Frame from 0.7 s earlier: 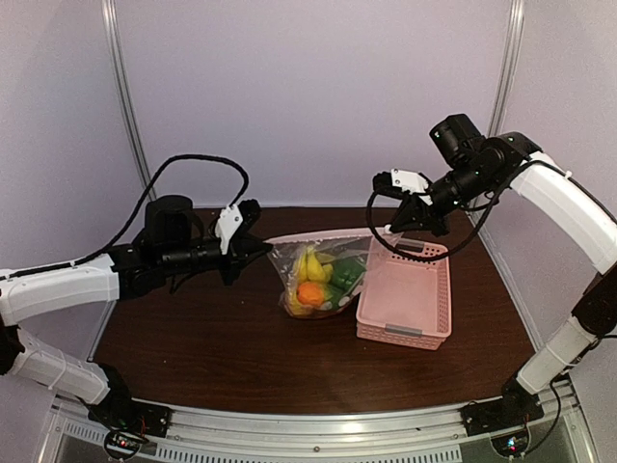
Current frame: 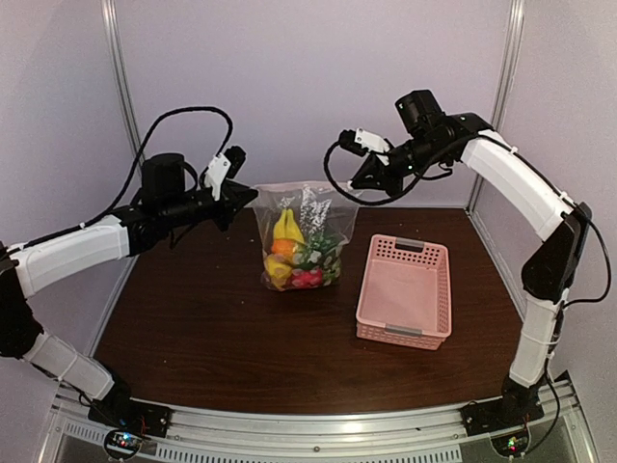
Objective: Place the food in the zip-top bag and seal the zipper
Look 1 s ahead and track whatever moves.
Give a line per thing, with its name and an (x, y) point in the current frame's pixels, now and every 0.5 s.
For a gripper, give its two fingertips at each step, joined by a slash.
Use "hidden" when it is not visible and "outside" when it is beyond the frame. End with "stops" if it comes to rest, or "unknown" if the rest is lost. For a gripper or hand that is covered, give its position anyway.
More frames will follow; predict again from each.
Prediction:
clear zip-top bag of toy produce: (304, 234) (294, 274) (292, 307)
robot's left gripper: (257, 194)/(257, 194) (230, 252)/(238, 268) (211, 233)/(226, 254)
robot's right gripper: (354, 186)/(354, 184) (349, 281)/(344, 262) (390, 229)/(393, 205)

